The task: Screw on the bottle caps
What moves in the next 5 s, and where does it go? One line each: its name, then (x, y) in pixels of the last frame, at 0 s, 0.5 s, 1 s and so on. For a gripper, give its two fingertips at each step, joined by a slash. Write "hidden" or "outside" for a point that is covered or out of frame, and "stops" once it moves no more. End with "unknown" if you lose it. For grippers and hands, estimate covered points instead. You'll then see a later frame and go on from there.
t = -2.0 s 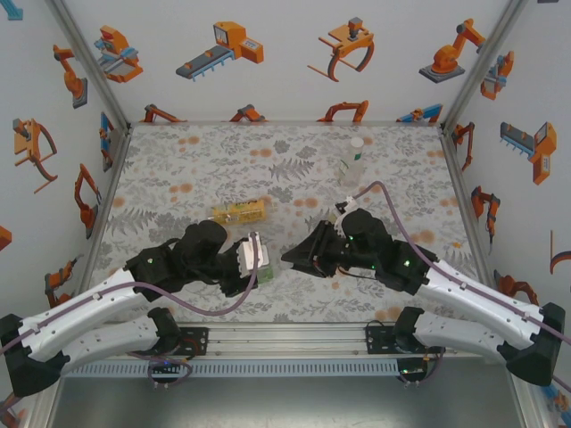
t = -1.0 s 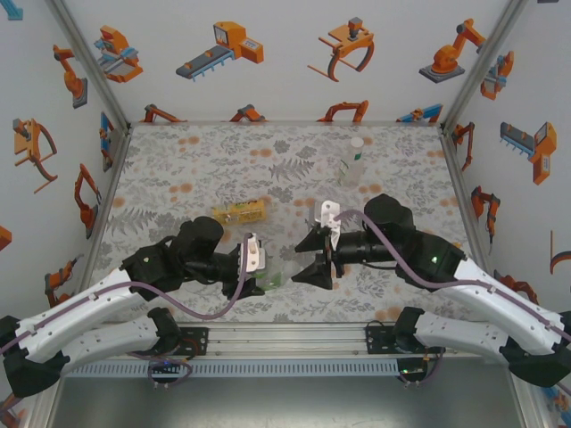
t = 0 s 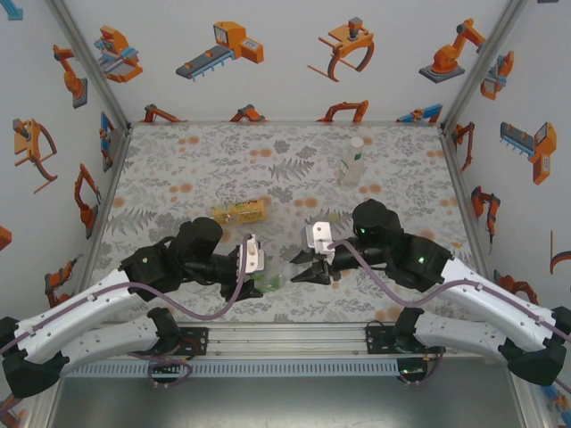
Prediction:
green-labelled clear bottle: (265, 280) (263, 279) (262, 275) (274, 256) (294, 226) (311, 197) (315, 177) stops
robot's left gripper: (264, 278)/(263, 294) (261, 276)/(262, 292) (261, 271)/(262, 287) (259, 256)/(264, 284) (247, 255)/(256, 281) (236, 253)/(250, 276) (232, 252)/(247, 274) (231, 252)/(246, 274) (229, 252)/(244, 274) (226, 252)/(241, 274) (221, 246)/(240, 266)
robot's right gripper: (291, 277)/(290, 268) (286, 270)/(290, 266) (286, 261)/(291, 264) (293, 256)/(299, 258) (309, 223)/(316, 224) (315, 177)/(322, 177) (318, 162)/(325, 162) (321, 161)/(328, 161) (320, 160)/(327, 160) (318, 160)/(330, 159) (330, 160)/(342, 159)

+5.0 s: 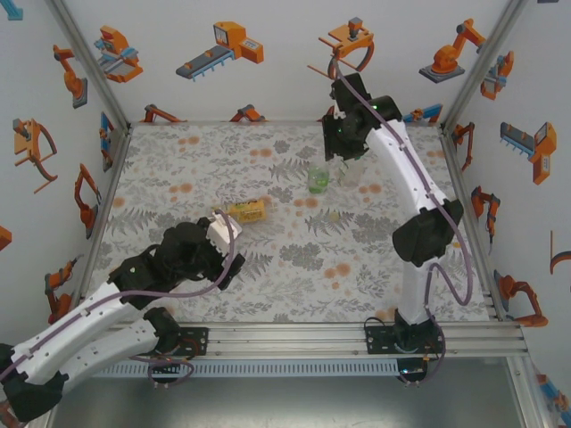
yellow-labelled bottle: (238, 212) (238, 212) (238, 212) (238, 212) (238, 212) (238, 211) (238, 205) (230, 211) (223, 216) (217, 227) (213, 232)
robot's left gripper: (221, 246)/(240, 267) (224, 216)/(242, 235) (232, 204)/(245, 223) (231, 209)/(241, 229) (237, 210)/(245, 227) (239, 214)/(246, 227) (240, 209)/(247, 219) (234, 213)/(244, 223) (224, 219)/(234, 228) (218, 229)/(228, 239) (214, 236)/(225, 246)
robot's right gripper: (330, 159)/(342, 159) (348, 189)/(361, 189) (364, 216)/(378, 217) (365, 234)/(379, 235) (364, 239)/(377, 240) (363, 242)/(377, 243) (366, 241)/(380, 242) (360, 233)/(374, 233) (343, 216)/(356, 216) (333, 211)/(344, 212) (328, 214)/(339, 215)

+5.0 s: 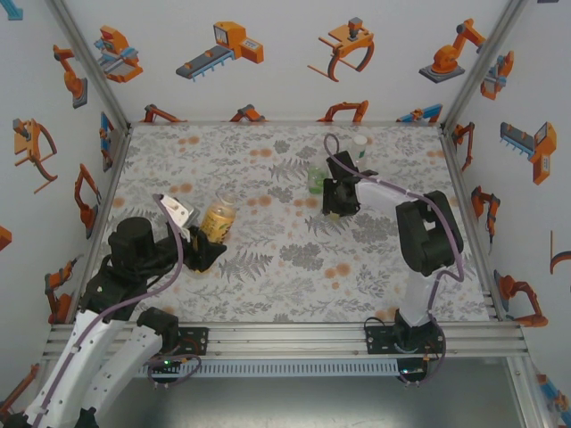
pale yellow bottle cap: (334, 216) (334, 216) (334, 216) (334, 216) (333, 218) hidden (307, 262) stops
robot's right gripper: (328, 214)/(339, 215) (328, 213)/(337, 214) (329, 215)/(337, 215) (330, 217)/(337, 217) (326, 222)/(333, 223) (306, 252)/(313, 251) (302, 262)/(310, 261) stops

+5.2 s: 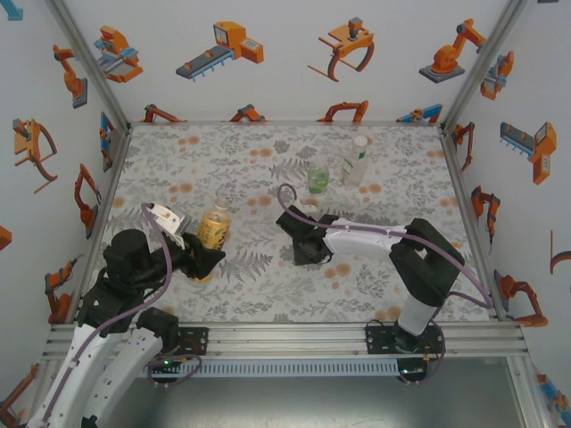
yellow-labelled bottle: (211, 239) (212, 239) (212, 238) (211, 239) (210, 240) (211, 240) (215, 241) (227, 248) (236, 258) (249, 263) (253, 264)
pale yellow bottle cap: (307, 262) (307, 262) (307, 262) (307, 262) (307, 262) (307, 262) (307, 262) hidden (298, 250) (294, 254) (290, 256)
robot's left gripper: (212, 243)/(223, 252) (212, 243)/(224, 252) (214, 243)/(225, 251) (213, 243)/(224, 251) (211, 243)/(223, 252) (211, 243)/(222, 252) (216, 245)/(226, 254) (228, 253)/(235, 267) (236, 257)/(239, 274) (248, 261)/(249, 279) (250, 262)/(251, 279)
robot's right gripper: (301, 263)/(306, 263) (295, 262)/(296, 262) (305, 256)/(311, 258) (303, 250)/(312, 251) (303, 260)/(312, 259) (303, 263)/(311, 262) (304, 260)/(311, 259) (301, 244)/(307, 241) (297, 250)/(300, 243) (292, 259)/(292, 251) (286, 262)/(286, 253)

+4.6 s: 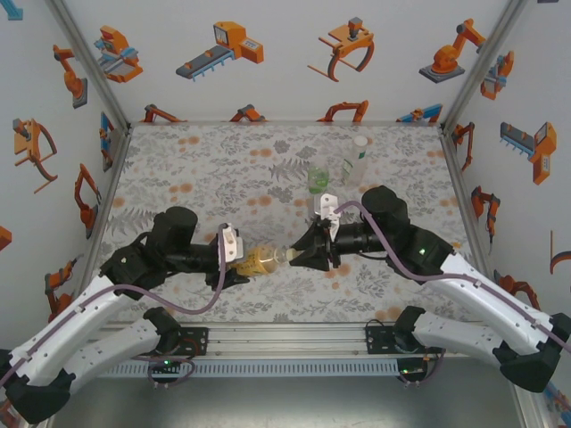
robot's left gripper: (249, 261)/(250, 278) (251, 262)/(251, 279) (251, 262)/(252, 280) (254, 269)/(254, 286) (255, 271)/(254, 288) (251, 267)/(251, 284) (250, 264)/(251, 281) (256, 255)/(258, 273) (257, 257)/(258, 275) stops
robot's right gripper: (290, 261)/(290, 253) (286, 261)/(286, 253) (286, 262)/(286, 254) (289, 269)/(288, 260) (289, 271)/(289, 263) (283, 265)/(288, 261) (282, 258)/(286, 262) (286, 244)/(300, 248) (295, 258)/(301, 241) (294, 262)/(292, 246) (291, 261)/(289, 248)

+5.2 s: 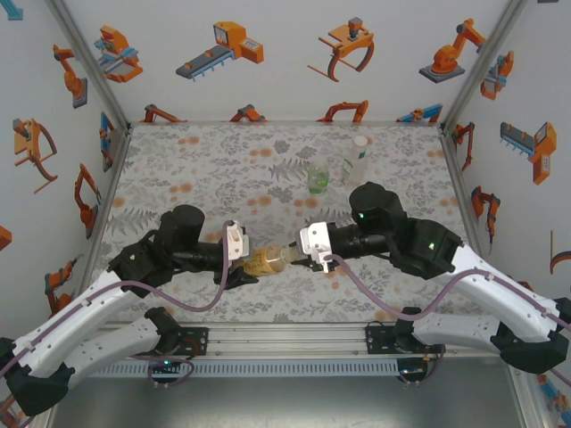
robot's right gripper: (291, 260)/(289, 251) (287, 256)/(290, 250) (279, 254)/(284, 257) (285, 240)/(296, 241) (294, 246)/(299, 231) (292, 254)/(290, 236) (288, 257)/(286, 244) (286, 254)/(285, 246) (285, 243)/(289, 244) (287, 238)/(294, 242) (294, 244)/(301, 231)

